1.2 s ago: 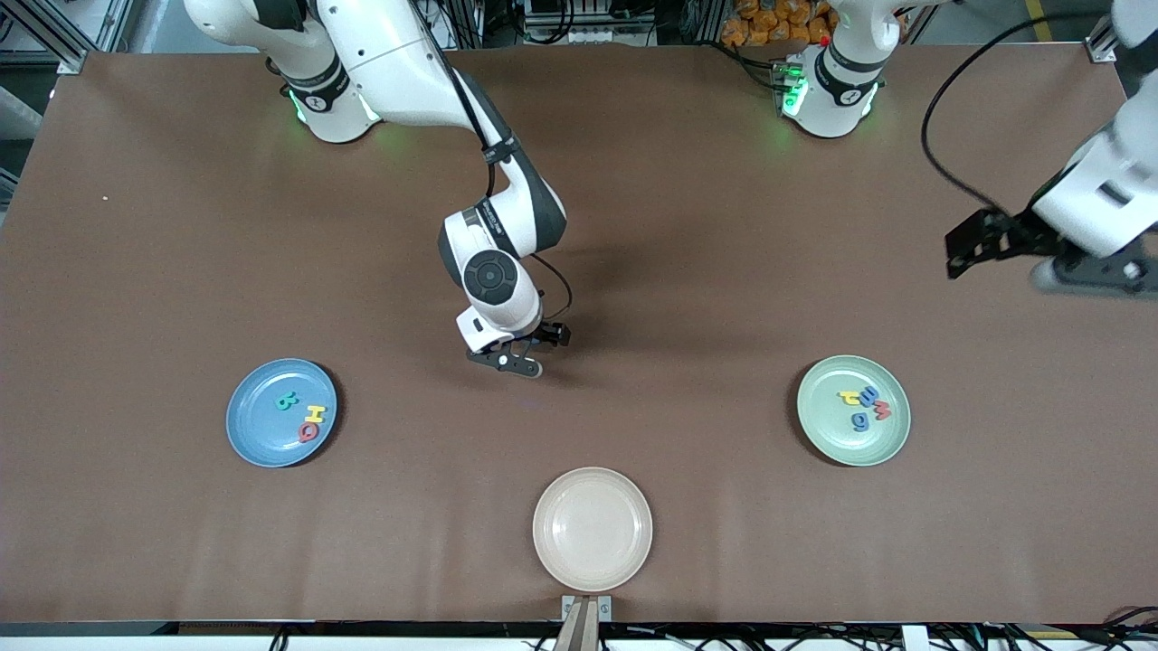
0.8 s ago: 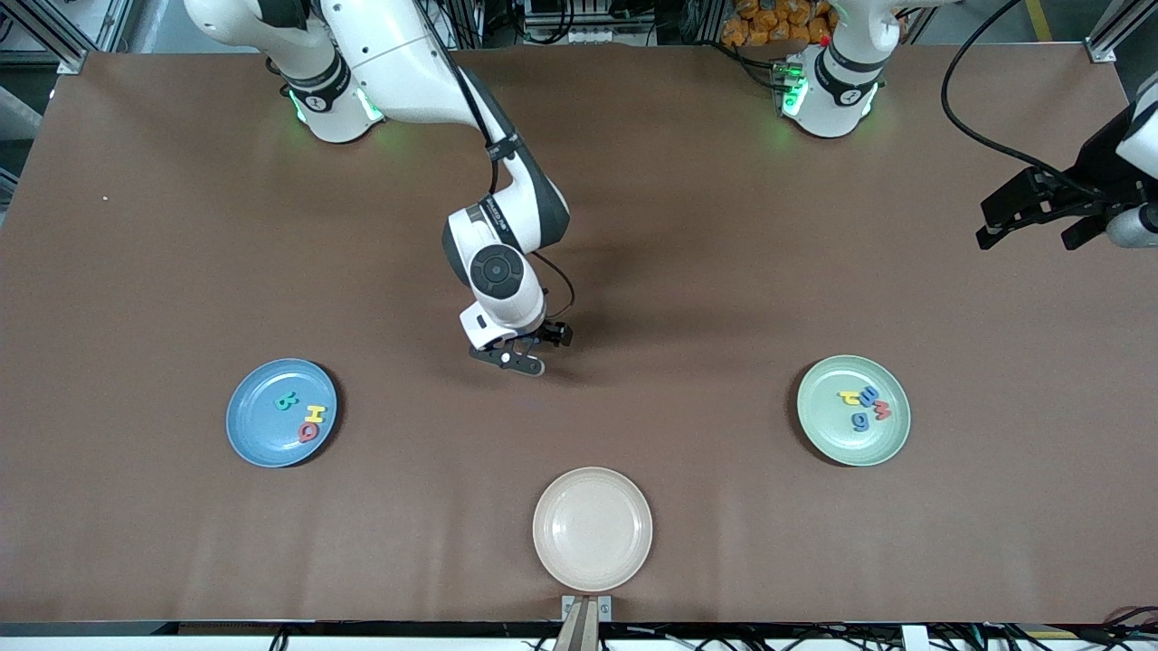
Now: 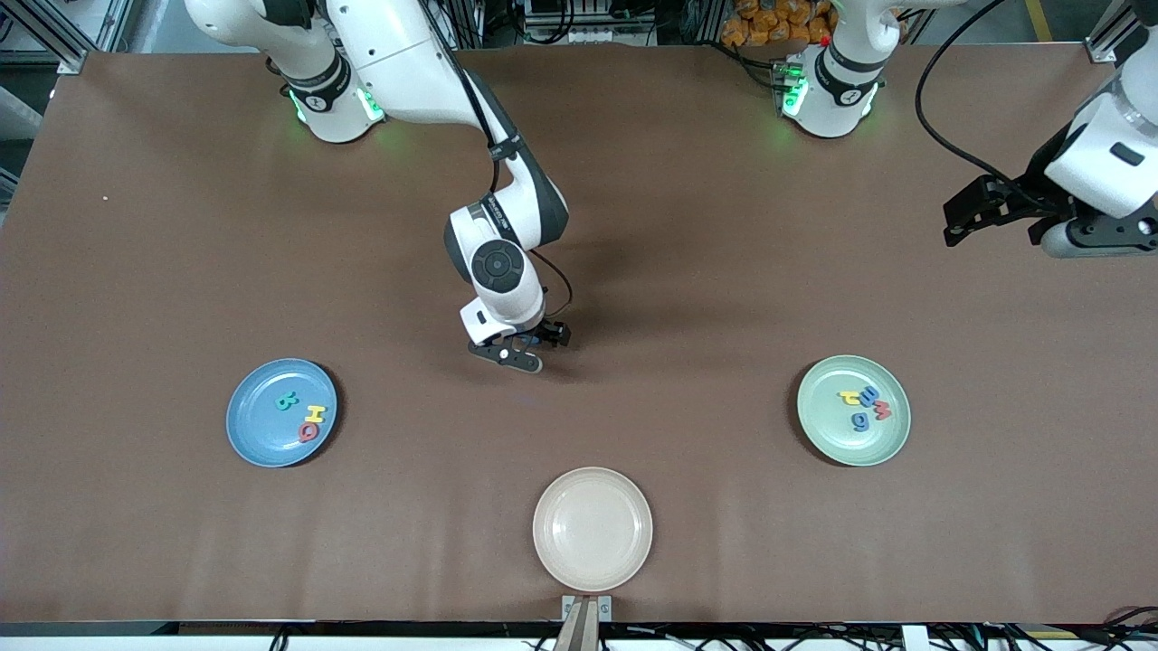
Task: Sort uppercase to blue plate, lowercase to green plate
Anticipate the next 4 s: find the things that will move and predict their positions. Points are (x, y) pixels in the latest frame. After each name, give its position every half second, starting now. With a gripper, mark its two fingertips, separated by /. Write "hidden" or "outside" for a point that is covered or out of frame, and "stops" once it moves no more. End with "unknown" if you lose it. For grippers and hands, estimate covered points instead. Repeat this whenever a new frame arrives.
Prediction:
robot's left gripper: (949, 241)/(1027, 239) (941, 242)/(1018, 240) (939, 242)/(1016, 240) (935, 258)/(1011, 256) (942, 252)/(1020, 249) (931, 240)/(1010, 239) (928, 242)/(1006, 242) stops
robot's right gripper: (512, 329)/(554, 341) (523, 335)/(542, 340) (488, 352)/(505, 355) (360, 391)/(379, 389) (262, 404)/(281, 398) (260, 408)/(306, 392) (253, 390)/(305, 376) (190, 342)/(254, 325) (103, 280)/(177, 265)

